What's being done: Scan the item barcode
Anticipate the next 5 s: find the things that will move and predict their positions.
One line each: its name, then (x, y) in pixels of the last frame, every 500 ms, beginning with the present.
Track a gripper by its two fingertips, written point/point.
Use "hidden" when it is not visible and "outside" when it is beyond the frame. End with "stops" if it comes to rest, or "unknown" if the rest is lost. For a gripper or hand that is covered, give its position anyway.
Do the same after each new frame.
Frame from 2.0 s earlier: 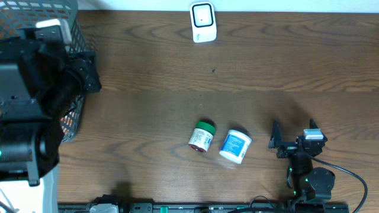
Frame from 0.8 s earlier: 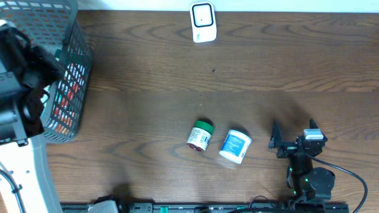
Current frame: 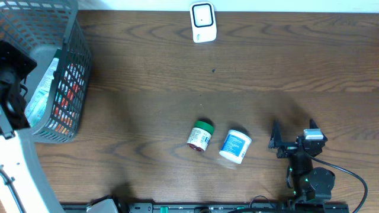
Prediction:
light teal wipes pack: (39, 105) (39, 105) (39, 105) (39, 105) (39, 105) (39, 105) (39, 105) (39, 105) hidden (18, 93) (30, 65)
robot's left gripper: (5, 63)/(16, 53) (7, 65)/(18, 55) (9, 71)/(20, 61) outside/(7, 73) (6, 95)/(24, 78) (26, 111)/(46, 97) (36, 116)/(56, 102) (37, 113)/(56, 97) (41, 112)/(51, 104) (29, 93)/(32, 90) (26, 70)/(30, 66)

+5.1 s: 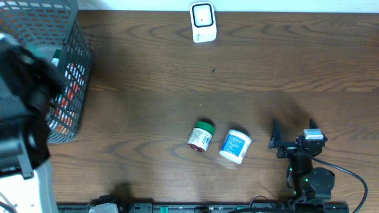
light teal wipes pack: (33, 58) (137, 109) (146, 113) (155, 117) (160, 119) (162, 121) stops
robot's left gripper: (52, 74)/(56, 71) (145, 102)/(149, 102) (162, 114)/(166, 114) (164, 113)/(168, 113) (156, 117)/(175, 117) (165, 107)/(167, 107) (164, 121)/(166, 121) (159, 127)/(161, 127) (168, 112)/(170, 112) (171, 122)/(173, 122) (167, 114)/(170, 114)

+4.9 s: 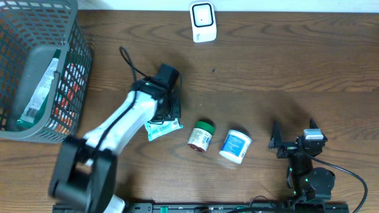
small orange packet: (61, 124) (61, 124) (61, 124) (61, 124) (61, 124) (61, 124) (61, 124) (61, 124) (60, 123) (41, 112) (33, 83)
robot's left gripper: (169, 117)/(171, 116) (151, 124)/(155, 124) (152, 127)/(154, 127) (146, 108)/(150, 107) (65, 61)/(72, 57) (14, 85)/(34, 65) (49, 111)/(67, 92) (57, 126)/(75, 108) (58, 131)/(70, 121) (45, 109)/(46, 108) (15, 71)/(17, 70)

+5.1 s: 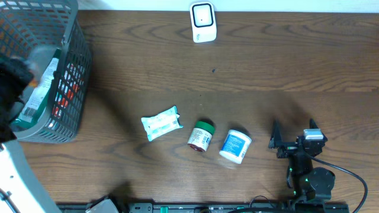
small orange packet: (32, 77) (143, 76) (194, 91) (209, 101) (213, 104) (218, 106) (221, 106) stops
robot's left gripper: (28, 66)/(29, 65) (149, 65)/(150, 65) (207, 86)/(208, 86) (214, 95)/(215, 96) (212, 96)/(225, 105) (198, 65)/(219, 76) (17, 45)/(47, 30) (25, 84)/(50, 72) (56, 102)/(76, 93) (58, 99)/(77, 91) (62, 94)/(73, 89)

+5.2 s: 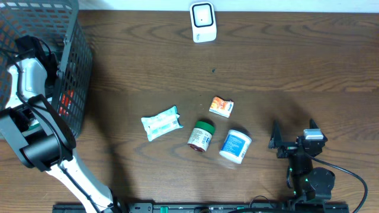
red stick sachet: (65, 103) (65, 102) (69, 96) (71, 93) (71, 95) (62, 90) (39, 76) (98, 86) (157, 95) (192, 102) (192, 103)
robot's left gripper: (59, 92)/(73, 87) (60, 90)/(74, 85) (66, 84)/(67, 84) (49, 80)/(67, 71) (66, 87)/(81, 80) (67, 77)/(68, 77) (22, 52)/(23, 51) (96, 69)/(97, 69) (188, 85)/(189, 85) (192, 92)/(197, 92) (180, 76)/(201, 75)

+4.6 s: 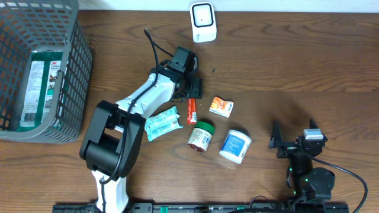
robot's left gripper: (187, 92)/(202, 92) (165, 57)/(188, 55) (9, 61)/(35, 41) (20, 89)/(48, 77) (35, 95)/(61, 87) (41, 96)/(66, 89) (50, 91)/(54, 90) (39, 87)/(63, 80) (46, 90)/(72, 86) (39, 90)/(61, 87) (35, 95)/(51, 91)

